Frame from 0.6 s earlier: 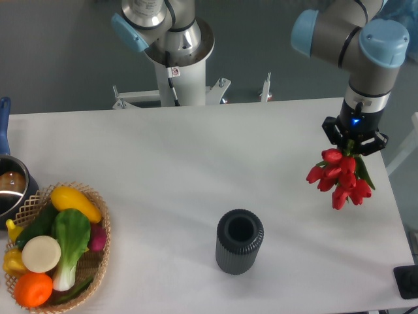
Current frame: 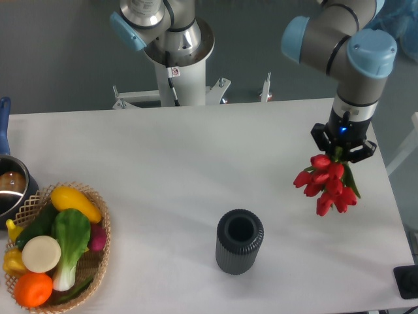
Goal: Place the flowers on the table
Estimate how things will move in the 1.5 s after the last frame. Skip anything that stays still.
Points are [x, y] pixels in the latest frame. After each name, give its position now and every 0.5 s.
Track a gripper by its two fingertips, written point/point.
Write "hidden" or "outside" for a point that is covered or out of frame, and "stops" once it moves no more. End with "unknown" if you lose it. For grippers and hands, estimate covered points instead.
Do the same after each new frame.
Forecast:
red tulip bouquet: [329, 183] [297, 191] [276, 194] [276, 193]
gripper: [341, 166]/[331, 162] [314, 174]/[304, 170] [312, 183]/[292, 174] [348, 171]/[311, 159]

